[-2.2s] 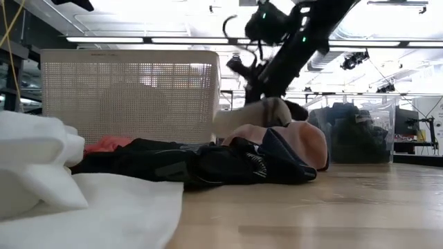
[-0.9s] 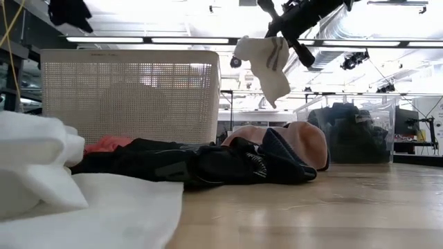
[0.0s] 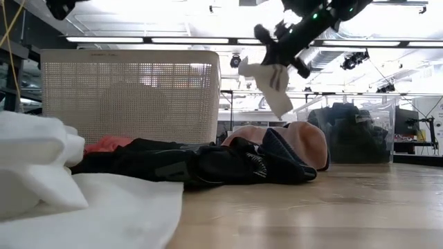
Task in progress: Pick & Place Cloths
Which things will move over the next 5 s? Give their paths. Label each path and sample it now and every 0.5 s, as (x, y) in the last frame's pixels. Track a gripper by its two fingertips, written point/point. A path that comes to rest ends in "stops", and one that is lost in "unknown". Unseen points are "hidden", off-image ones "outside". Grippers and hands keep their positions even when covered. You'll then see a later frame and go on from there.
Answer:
white striped sock: (270, 84) (258, 118) (254, 135) (255, 140) stops
pink sock: (280, 144) (280, 144) (280, 144) (280, 144) (280, 144) (280, 144) (280, 144) (280, 144) (263, 117) (252, 82) (262, 74)
robot's right gripper: (257, 72)/(257, 72) (249, 112)/(249, 112) (249, 118)/(253, 120) (248, 91)/(257, 99) (255, 74)/(256, 74) (263, 85)/(265, 93) (244, 120)/(249, 124) (241, 132)/(244, 134) (237, 97)/(237, 97) (253, 38)/(253, 38) (258, 44)/(258, 44)

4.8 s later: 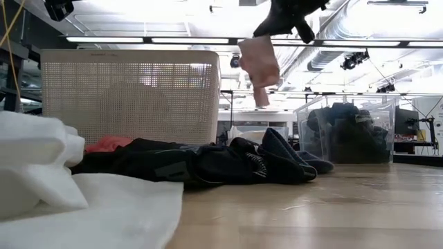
pink sock: (260, 66) (265, 85) (263, 117) (263, 137) stops
robot's left gripper: outside outside outside outside outside outside outside outside (87, 7)/outside stops
robot's right gripper: (255, 35)/(256, 35) (258, 57)/(258, 57) (253, 99)/(253, 100) (251, 129)/(251, 129) (243, 123)/(246, 126) (244, 85)/(253, 94) (260, 70)/(265, 79) (267, 84)/(272, 91) (274, 126)/(277, 127) (283, 164)/(285, 163) (285, 170)/(286, 169)

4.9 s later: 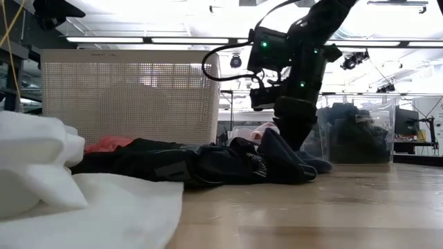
navy blue sock: (292, 157) (291, 156) (285, 138) (258, 98) (258, 85) (263, 90) (263, 109) (261, 124) (259, 137) stops
robot's left gripper: (88, 6)/outside (88, 6)/outside (89, 6)/outside (94, 1)/outside (97, 5)/outside (98, 7)/outside (102, 5)/outside (102, 5)/outside (102, 5)/outside (101, 5)/outside (93, 3)/outside
robot's right gripper: (284, 170)/(286, 169) (288, 171)/(288, 171) (284, 119)/(284, 119) (265, 55)/(265, 55) (266, 45)/(266, 45) (275, 56)/(275, 56) (263, 88)/(263, 88) (256, 125)/(256, 125) (256, 134)/(257, 134) (248, 101)/(259, 108) (248, 63)/(259, 79)

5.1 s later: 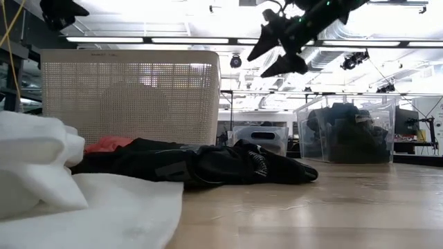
red cloth with tag: (109, 148) (109, 148) (109, 148) (109, 148) (109, 148) (109, 148) (109, 148) (109, 148) (108, 149) (107, 150) (141, 123)
robot's left gripper: (92, 4)/outside (80, 26)/(75, 3) (105, 14)/outside outside (144, 27)/(148, 2) (129, 94)/(140, 80) (118, 109)/(117, 113) (126, 124)/(122, 133) (126, 133)/(121, 141) (122, 151)/(121, 153) (139, 123)/(139, 123)
robot's right gripper: (248, 60)/(260, 76) (252, 47)/(268, 67) (263, 47)/(279, 68) (268, 49)/(281, 67) (299, 21)/(306, 40) (307, 15)/(313, 33) stops

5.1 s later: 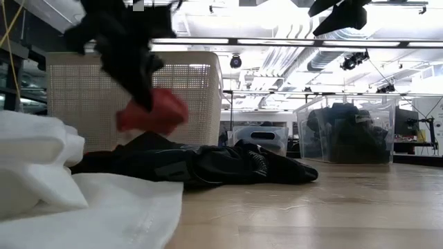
red cloth with tag: (153, 113) (222, 15) (239, 5) (250, 1) (261, 14) (272, 34) (267, 76) (263, 109) (262, 128) (264, 129) (266, 129)
robot's left gripper: (157, 99)/(157, 99) (225, 3)/(225, 3) outside outside outside outside outside outside (188, 2)/outside stops
robot's right gripper: (308, 16)/(313, 34) (309, 2)/(303, 23) outside outside outside (265, 28)/(266, 28) (263, 68)/(263, 68) (252, 107)/(253, 108) (254, 125)/(256, 126) (249, 110)/(259, 114) (251, 96)/(260, 101)

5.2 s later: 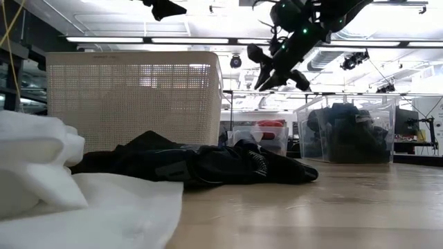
robot's left gripper: (188, 2)/outside (188, 3)/outside (188, 3)/outside (188, 3)/outside (188, 4)/outside (187, 5)/outside (187, 5)/outside (186, 8)/outside outside outside (154, 24)/outside
robot's right gripper: (255, 88)/(259, 90) (266, 102)/(266, 102) (260, 100)/(260, 100) (261, 73)/(261, 73) (265, 100)/(265, 100) (264, 129)/(264, 129) (256, 128)/(256, 128) (251, 102)/(251, 103) (273, 60)/(272, 67) (289, 34)/(287, 44) (303, 9)/(305, 23)

